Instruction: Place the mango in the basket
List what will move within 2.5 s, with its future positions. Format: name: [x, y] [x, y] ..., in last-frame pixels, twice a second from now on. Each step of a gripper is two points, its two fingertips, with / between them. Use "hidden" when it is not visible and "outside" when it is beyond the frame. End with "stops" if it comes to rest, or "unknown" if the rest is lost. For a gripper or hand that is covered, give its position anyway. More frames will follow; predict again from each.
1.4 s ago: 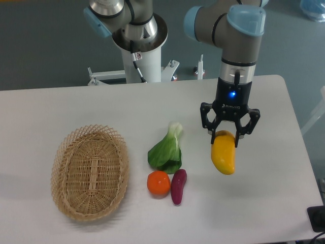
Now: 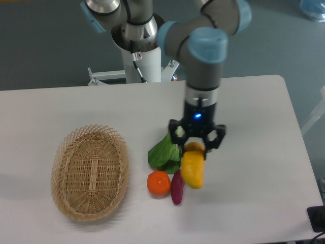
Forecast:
yellow mango: [193, 165] [136, 168] [96, 175] [91, 176] [94, 175] [96, 175]
gripper: [204, 159]/[187, 157] [146, 161]/[130, 159] [104, 169]/[90, 165] [101, 170]/[86, 166] [107, 172]/[80, 164] [114, 176]/[87, 168]

